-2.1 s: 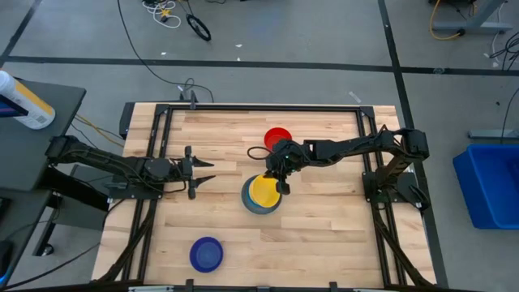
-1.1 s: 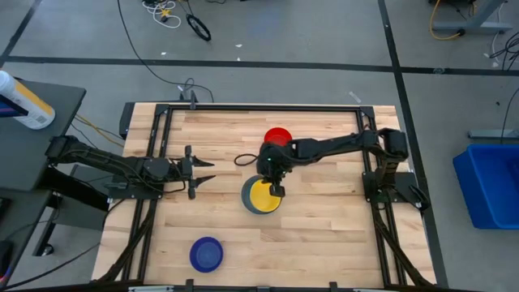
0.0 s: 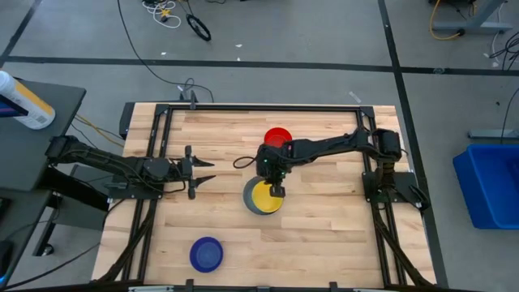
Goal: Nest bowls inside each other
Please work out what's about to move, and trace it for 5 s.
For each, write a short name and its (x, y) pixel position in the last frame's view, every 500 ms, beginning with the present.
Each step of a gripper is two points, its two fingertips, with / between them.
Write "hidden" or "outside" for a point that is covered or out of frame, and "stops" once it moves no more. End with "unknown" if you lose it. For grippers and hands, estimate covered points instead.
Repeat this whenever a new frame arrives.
robot's left gripper: (215, 165)/(216, 176) (215, 165)/(216, 176) (215, 165)/(216, 176) (215, 167)/(216, 177) (215, 166)/(216, 177) (215, 165)/(216, 176) (219, 185)/(217, 195) (214, 209)/(212, 220) (206, 229)/(204, 240) stops
robot's right gripper: (267, 184)/(267, 184) (267, 188)/(266, 180) (266, 181)/(265, 174) (261, 167)/(261, 161) (298, 158)/(298, 154) (315, 171)/(315, 165) (316, 176)/(316, 168) (317, 179)/(316, 170) stops

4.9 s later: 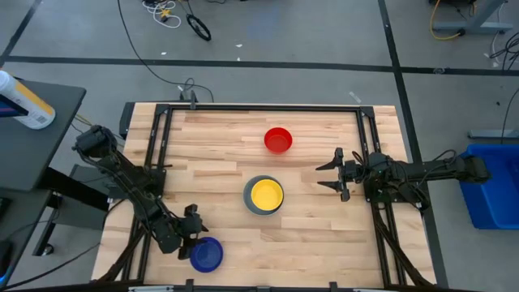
dark blue bowl: (206, 254) (206, 254) (206, 254) (206, 254) (205, 254) (204, 254) (210, 239) (200, 230) (185, 227) (191, 218) (204, 201)
robot's left gripper: (208, 232)/(207, 242) (208, 232)/(207, 242) (208, 232)/(207, 243) (207, 234)/(207, 242) (208, 235)/(208, 244) (209, 238)/(209, 239) (216, 223)/(216, 223) (204, 213)/(203, 213) (190, 210)/(190, 210) (196, 201)/(196, 201) (208, 184)/(208, 184)

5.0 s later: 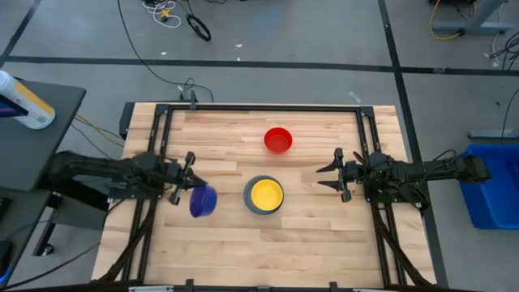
dark blue bowl: (204, 201) (224, 193) (245, 187) (258, 186) (264, 186) stops
robot's left gripper: (208, 184)/(208, 184) (226, 176)/(226, 176) (254, 172)/(254, 172) (269, 170)/(269, 170) (272, 173)/(272, 173) (271, 175)/(271, 175) stops

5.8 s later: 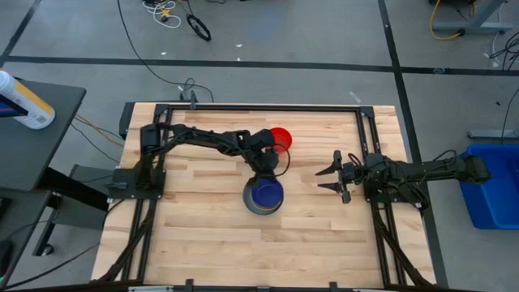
robot's left gripper: (276, 182)/(276, 182) (274, 183)/(274, 183) (276, 180)/(272, 187) (282, 157)/(279, 167) (279, 150)/(277, 159) (279, 152)/(278, 160) (277, 148)/(277, 155) (272, 144)/(273, 152) (272, 148)/(272, 156) (271, 149)/(271, 154) (269, 150)/(269, 151)

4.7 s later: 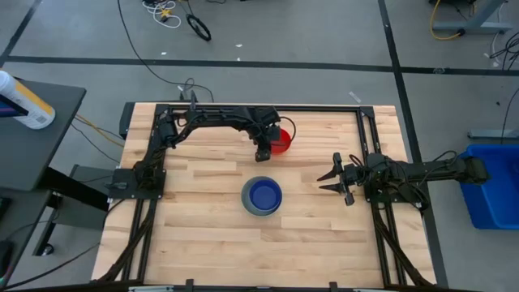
red bowl: (277, 141) (272, 136) (278, 132) (272, 145) (256, 172) (257, 184) (263, 187) (261, 187) (262, 187) (265, 188) (267, 189)
robot's left gripper: (270, 148)/(270, 154) (269, 147)/(269, 147) (284, 142)/(284, 142) (262, 156)/(262, 156) (249, 188)/(249, 188) (249, 200)/(249, 200) (257, 200)/(257, 200) (257, 199)/(257, 199) (254, 198)/(254, 198) (255, 201)/(255, 201) (259, 203)/(259, 203)
robot's right gripper: (319, 187)/(317, 180) (319, 188)/(317, 180) (320, 190)/(317, 180) (320, 190)/(317, 179) (319, 186)/(316, 174) (326, 198)/(319, 184) stops

